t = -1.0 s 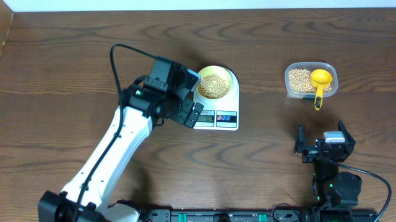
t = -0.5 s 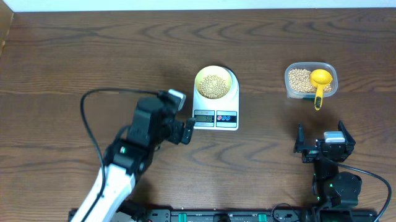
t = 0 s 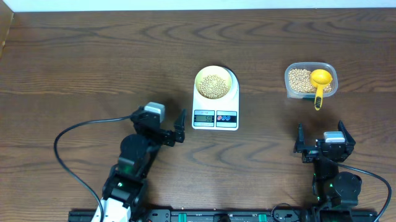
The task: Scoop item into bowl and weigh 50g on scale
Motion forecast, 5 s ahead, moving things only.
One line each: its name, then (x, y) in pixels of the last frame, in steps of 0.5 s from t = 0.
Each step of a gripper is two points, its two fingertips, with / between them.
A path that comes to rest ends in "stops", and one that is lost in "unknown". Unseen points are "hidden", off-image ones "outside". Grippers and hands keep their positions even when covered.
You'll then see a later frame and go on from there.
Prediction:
robot's left gripper: (153, 102)/(183, 110) (126, 105)/(158, 107) (116, 114)/(148, 114) (117, 122)/(147, 120) (115, 126)/(144, 123) stops

